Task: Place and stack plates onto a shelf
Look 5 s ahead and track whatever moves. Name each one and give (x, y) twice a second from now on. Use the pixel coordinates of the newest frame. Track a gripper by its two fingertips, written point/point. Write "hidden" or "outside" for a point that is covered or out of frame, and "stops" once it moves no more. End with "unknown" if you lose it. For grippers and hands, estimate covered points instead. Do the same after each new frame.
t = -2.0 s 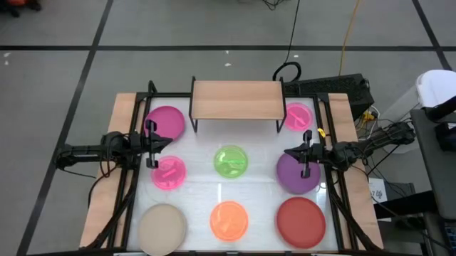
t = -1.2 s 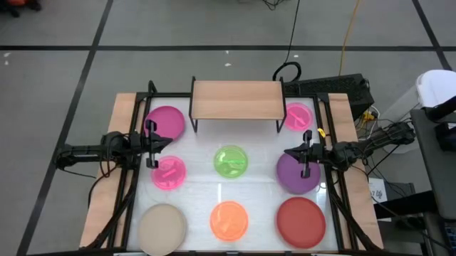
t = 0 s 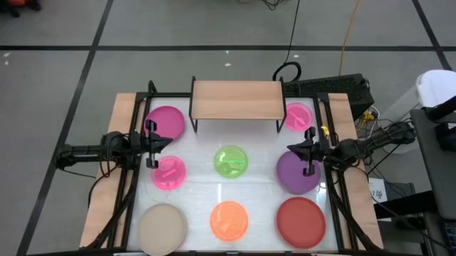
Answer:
purple plate: (299, 172) (299, 172) (299, 172) (299, 172) (299, 172) (298, 171) (298, 170) (298, 170) (297, 168) (284, 161) (264, 154)
robot's right gripper: (289, 146)/(289, 146) (276, 150)/(276, 150) (275, 162)/(275, 162) (284, 156)/(285, 154) (282, 171)/(283, 165) (282, 181)/(284, 172) (281, 182)/(282, 174) (280, 184)/(282, 176) (282, 183)/(283, 176) (281, 182)/(281, 182) (265, 178)/(265, 178)

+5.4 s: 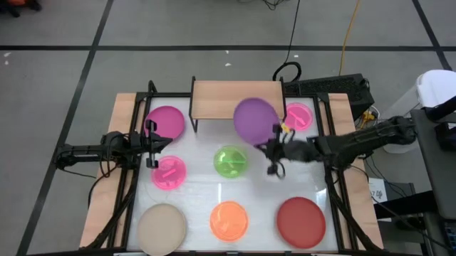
purple plate: (256, 122) (251, 94) (241, 93) (231, 93) (223, 92) stops
robot's right gripper: (254, 143)/(254, 143) (247, 116)/(247, 116) (224, 114)/(224, 114) (217, 110)/(217, 110) (215, 112)/(216, 109) (229, 127)/(229, 122) (259, 161)/(259, 156) (271, 155)/(271, 150) stops

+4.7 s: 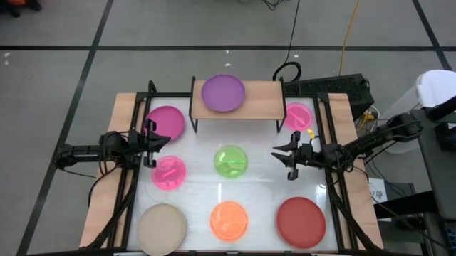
robot's left gripper: (171, 138)/(171, 139) (171, 138)/(171, 139) (171, 138)/(171, 139) (168, 131)/(168, 131) (179, 135)/(179, 136) (175, 138)/(176, 138) (174, 141)/(174, 141) (177, 139)/(177, 139) (182, 139)/(183, 139) stops

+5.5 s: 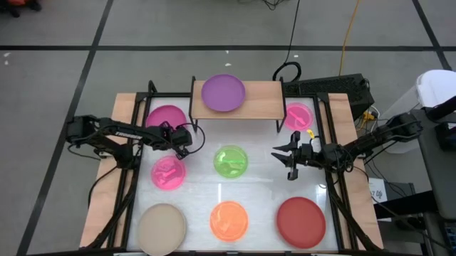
magenta plate: (166, 123) (166, 123) (166, 123) (166, 123) (165, 121) (172, 100) (206, 76) (223, 79) (224, 88) stops
robot's left gripper: (179, 139)/(179, 139) (184, 137)/(184, 137) (188, 135)/(188, 136) (175, 136)/(179, 142) (173, 136)/(174, 138) (179, 115)/(180, 116) (221, 90)/(221, 91) (227, 97)/(227, 99) (226, 95)/(228, 102) (230, 100)/(231, 108) (236, 97)/(239, 105)

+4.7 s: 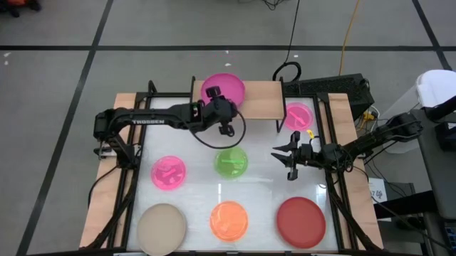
robot's left gripper: (230, 99)/(232, 107) (239, 99)/(242, 108) (221, 95)/(225, 104) (203, 117)/(208, 125) (198, 133)/(202, 141) (198, 131)/(202, 139) (198, 133)/(202, 141) stops
robot's right gripper: (271, 153)/(272, 149) (271, 153)/(272, 149) (272, 153)/(272, 148) (272, 153)/(272, 148) (273, 150)/(274, 146) (272, 150)/(272, 146) (269, 158)/(269, 153) (276, 190)/(275, 187) (288, 198)/(288, 194) (289, 197)/(289, 194) (287, 201)/(287, 198)

